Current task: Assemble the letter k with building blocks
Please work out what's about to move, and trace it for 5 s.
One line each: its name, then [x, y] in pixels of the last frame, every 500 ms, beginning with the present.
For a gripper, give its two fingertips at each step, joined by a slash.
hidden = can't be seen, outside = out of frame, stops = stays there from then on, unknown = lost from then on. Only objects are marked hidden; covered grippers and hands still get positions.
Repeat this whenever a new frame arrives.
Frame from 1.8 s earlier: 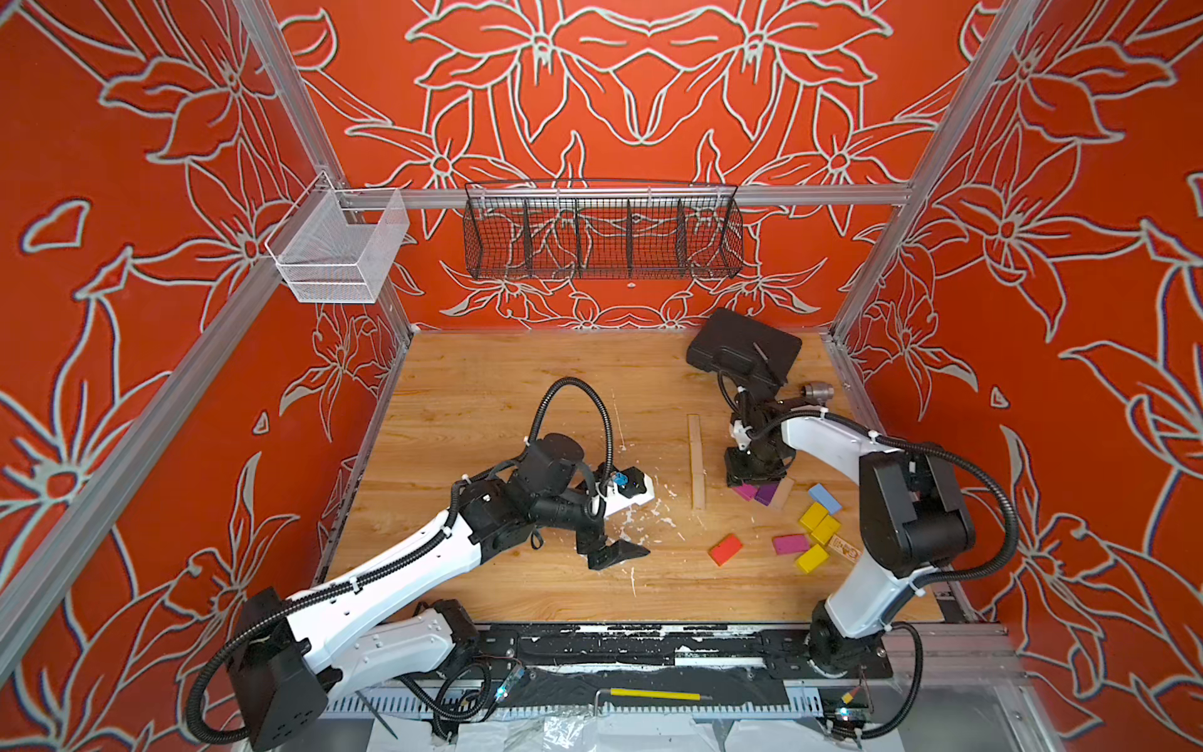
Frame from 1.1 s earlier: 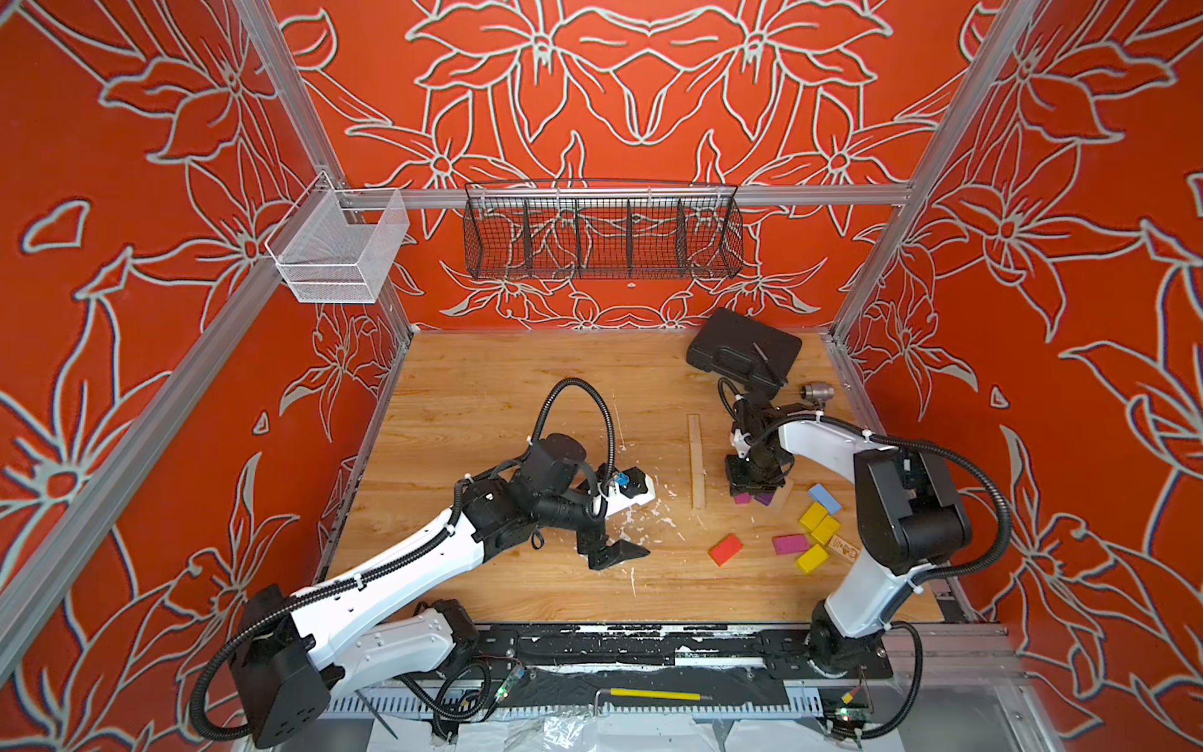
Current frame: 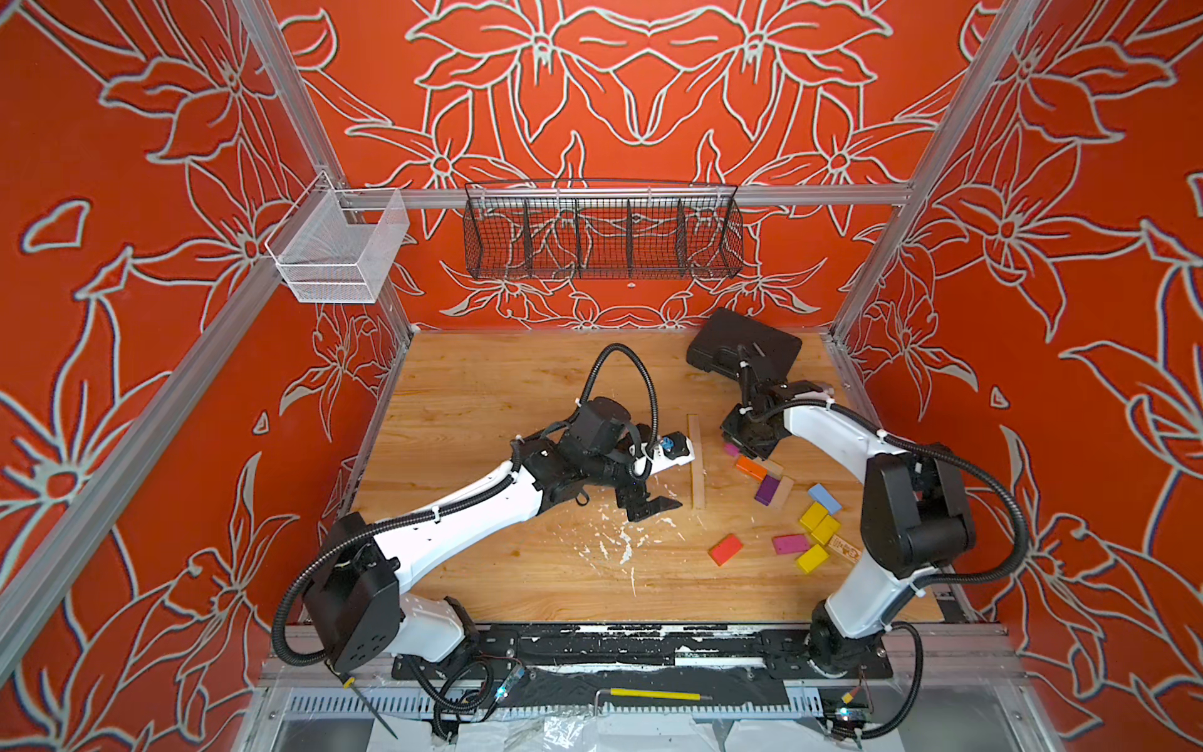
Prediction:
left gripper: [682, 504]/[690, 459] [680, 494]/[686, 453] [680, 493]/[686, 451] [680, 493]/[686, 451] [680, 493]/[686, 451] [682, 493]/[687, 451] [685, 505]/[689, 459] [684, 527]/[689, 478] [678, 541]/[688, 493] stops
right gripper: [726, 440]/[746, 453] [718, 434]/[739, 449] [709, 432]/[729, 447] [706, 431]/[727, 447] [705, 431]/[727, 447] [709, 421]/[736, 442] [726, 434]/[760, 459] [740, 497]/[775, 524] [733, 546]/[770, 578] [713, 543]/[747, 570] [712, 544]/[742, 564]

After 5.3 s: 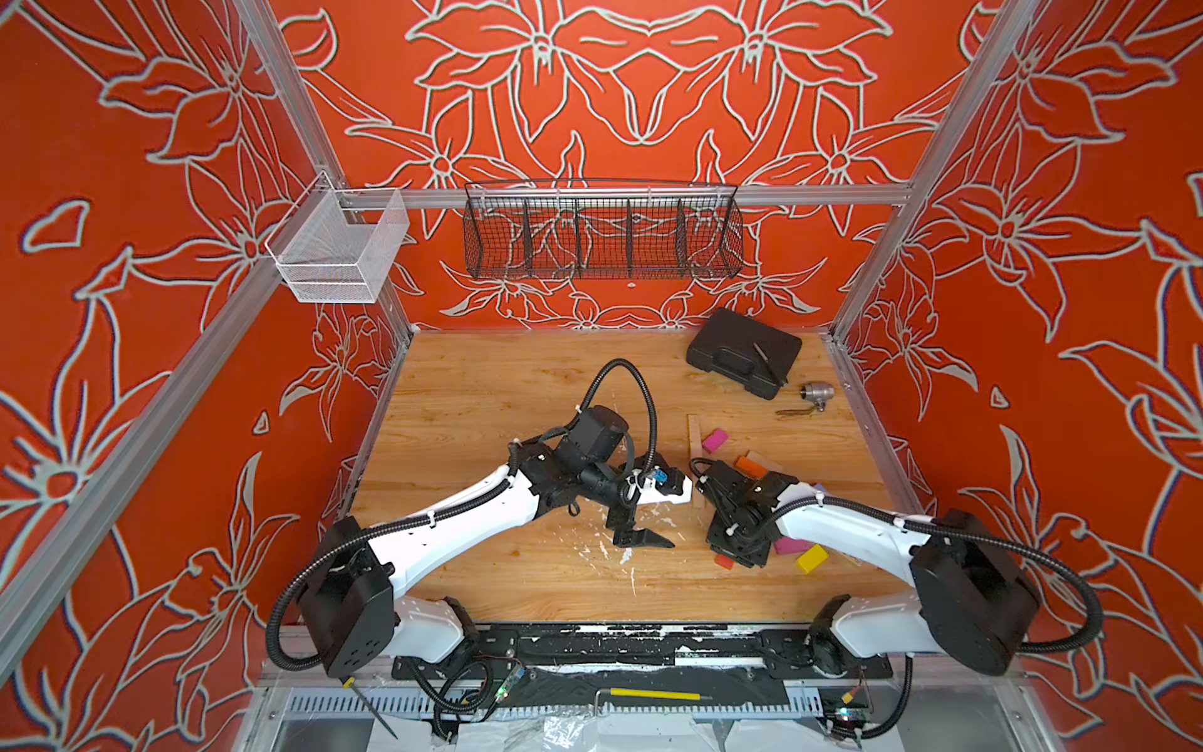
red block: [727, 555] hidden hidden [727, 462] stops
left gripper: [675, 545]/[688, 498] [678, 530]/[688, 487] [677, 516]/[682, 473] [675, 503]/[674, 458] stops
right gripper: [714, 547]/[742, 562] [722, 511]/[749, 518] [722, 488]/[745, 497] [720, 468]/[740, 481] stops

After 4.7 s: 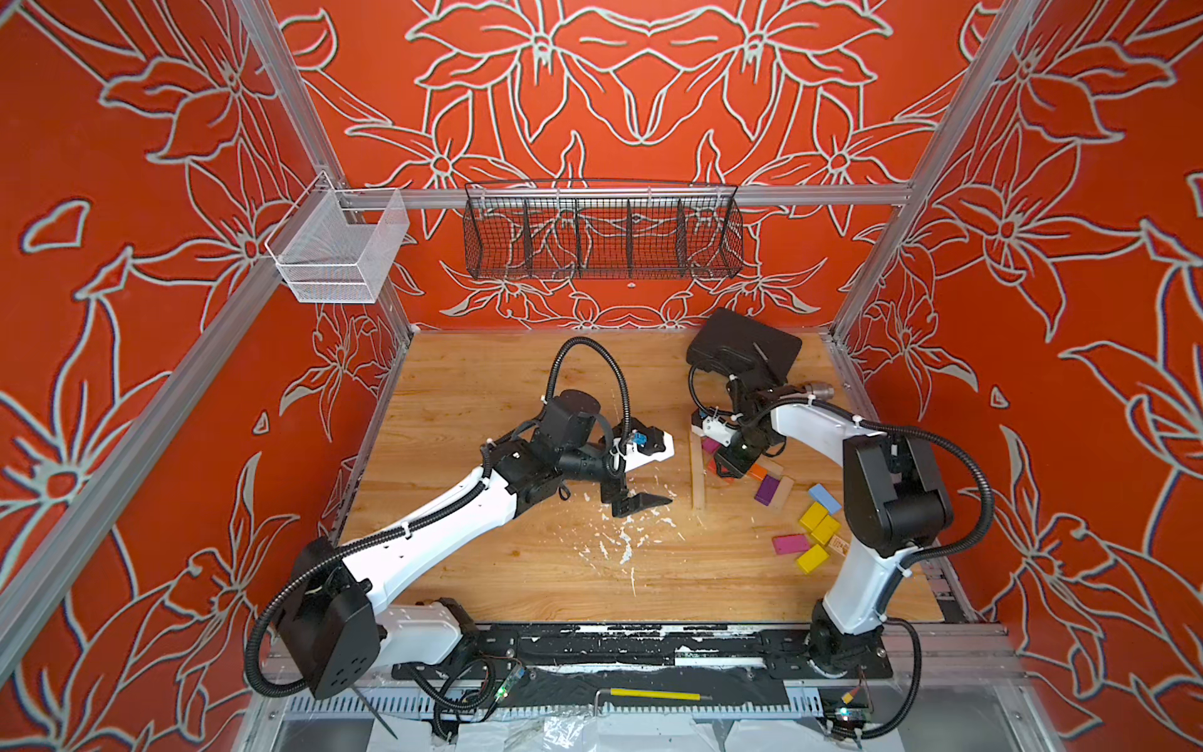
right gripper: [718, 462]/[737, 476] [717, 462]/[735, 476] [715, 462]/[734, 476] [714, 462]/[733, 475] [714, 462]/[733, 474] [714, 462]/[733, 474] [714, 462]/[733, 474] [714, 458]/[734, 471] [719, 455]/[740, 470] [741, 463]/[766, 479] [763, 471]/[793, 489]

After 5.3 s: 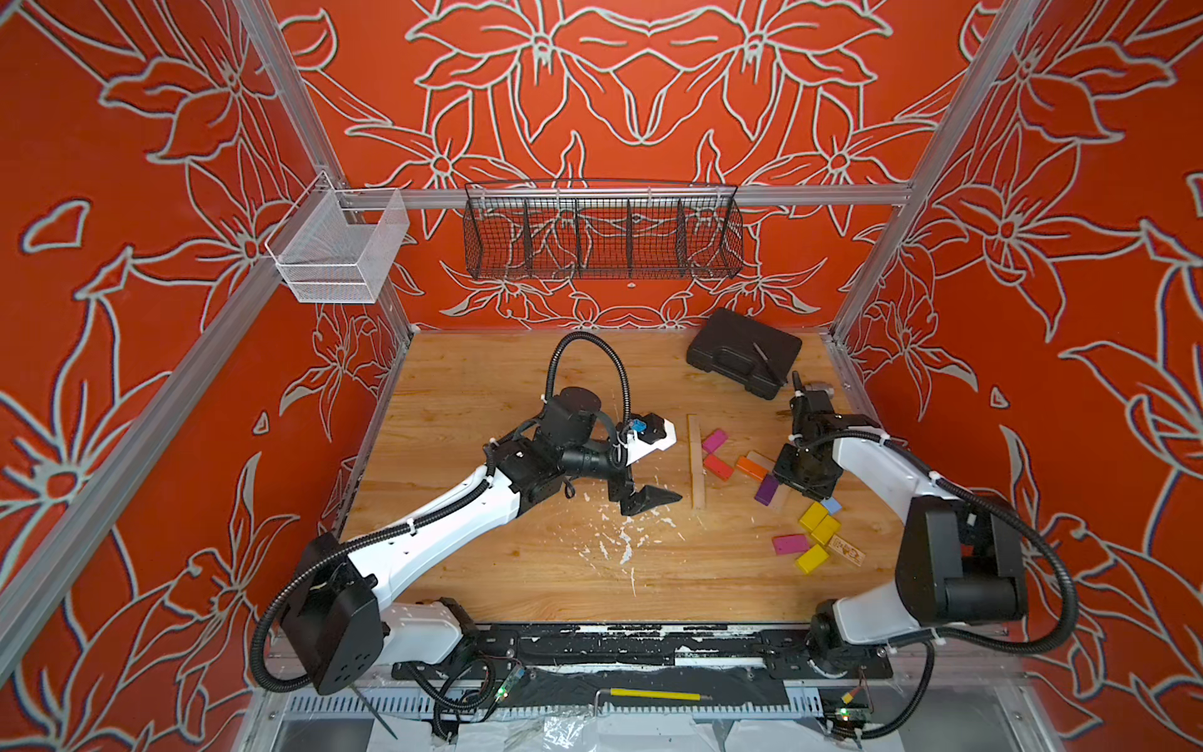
yellow block: [812, 515] [812, 515] [812, 515] [812, 515] [805, 514] [801, 513] [801, 513] [786, 482] [695, 429] [632, 425] [629, 427]
left gripper: [682, 496]/[673, 442] [680, 496]/[673, 444] [680, 496]/[673, 444] [680, 496]/[673, 444] [680, 496]/[673, 444] [680, 496]/[673, 444] [680, 496]/[673, 444] [671, 472]/[663, 421] [630, 434]/[622, 385] [598, 459]/[583, 412] [597, 457]/[580, 410]
right gripper: [776, 476]/[808, 494] [776, 476]/[808, 494] [788, 474]/[821, 494] [791, 493]/[834, 517] [787, 498]/[825, 518] [787, 500]/[820, 519] [789, 503]/[816, 519] [775, 475]/[801, 488] [684, 425]/[709, 429] [618, 421]/[645, 423] [616, 424]/[643, 426]

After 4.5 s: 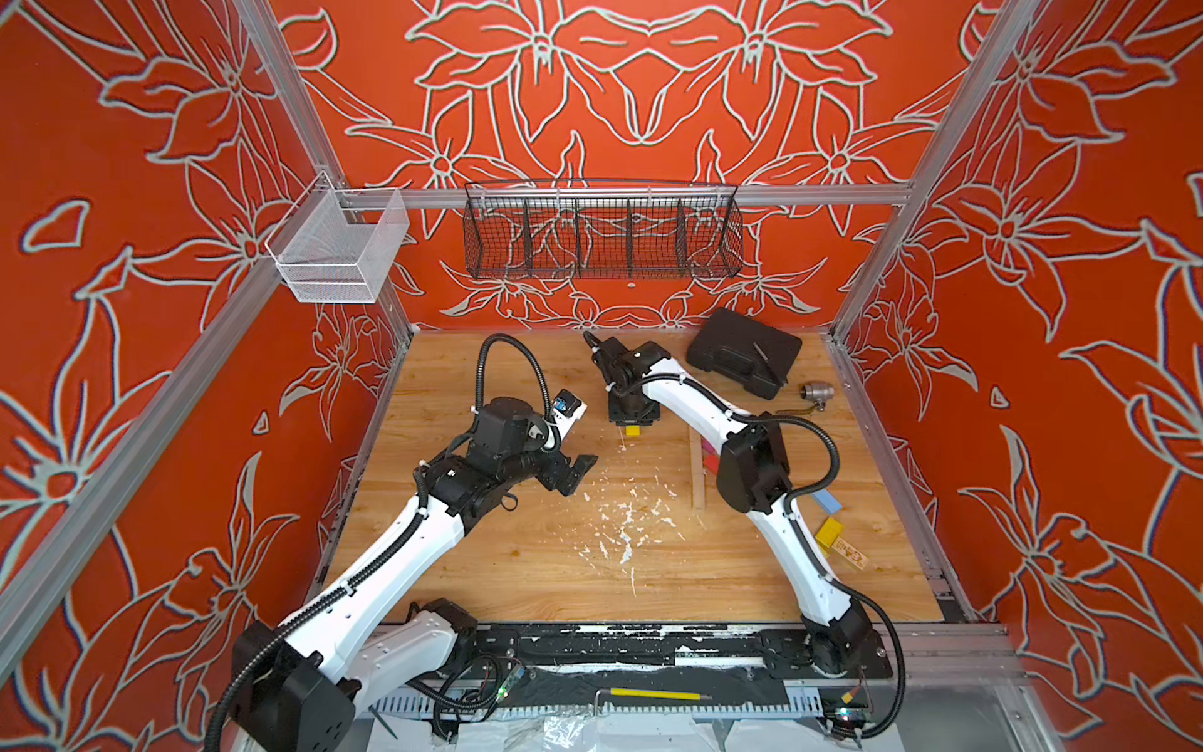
left gripper: [598, 459]/[583, 412] [597, 457]/[580, 410] [596, 456]/[578, 409] [603, 460]/[579, 411] [620, 480]/[594, 427] [643, 522]/[625, 461] [649, 540]/[637, 476] stops
right gripper: [618, 421]/[645, 423] [616, 424]/[643, 426] [614, 428]/[641, 429] [617, 419]/[652, 421] [654, 422]/[696, 424] [740, 473]/[784, 486] [787, 520]/[829, 548] [794, 538]/[832, 570] [795, 545]/[828, 573] stops

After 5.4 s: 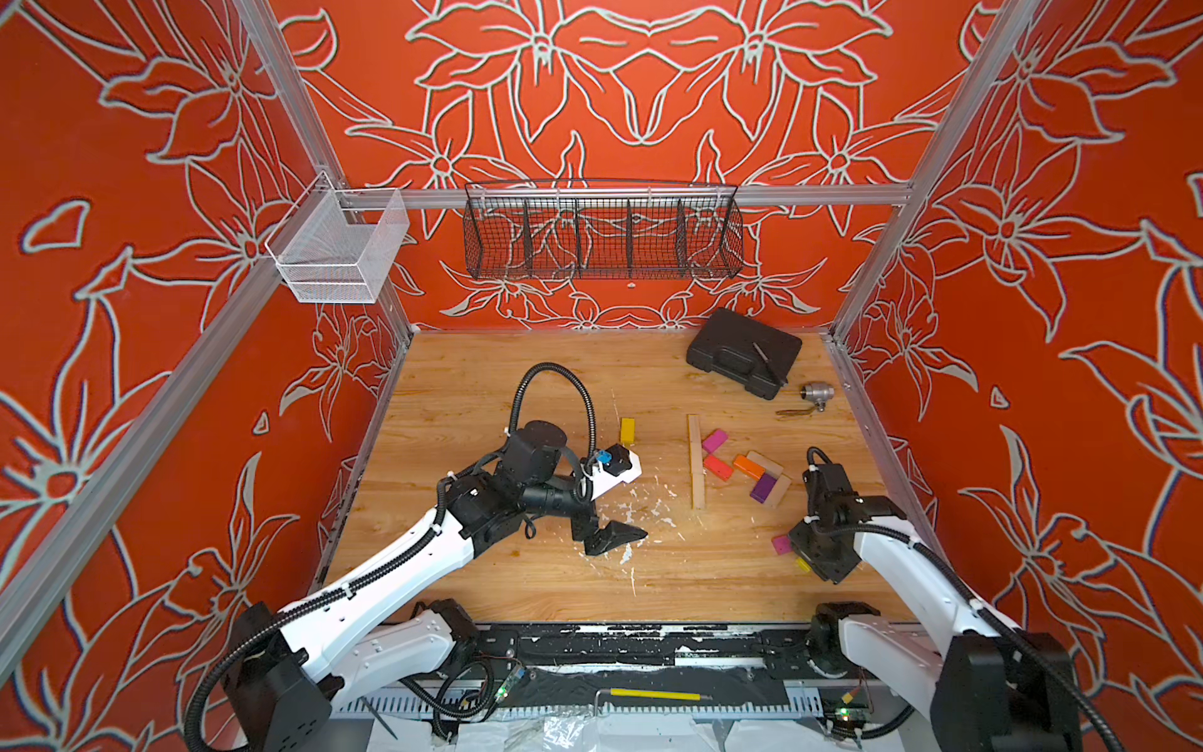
yellow block: [810, 558] hidden hidden hidden hidden hidden hidden hidden [628, 464] stops
left gripper: [647, 536]/[637, 474] [647, 536]/[637, 474] [629, 491]/[614, 437] [595, 442]/[579, 415] [568, 413]/[554, 406] [562, 410]/[549, 400] [560, 410]/[547, 400] [564, 412]/[549, 402] [570, 418]/[550, 409] [577, 429]/[548, 420] [579, 429]/[547, 421]
right gripper: [795, 551]/[823, 577] [797, 556]/[823, 583] [785, 508]/[812, 530] [732, 467]/[759, 482] [654, 460]/[682, 467] [618, 471]/[645, 474] [613, 472]/[640, 476] [614, 466]/[640, 470] [615, 460]/[641, 464] stops

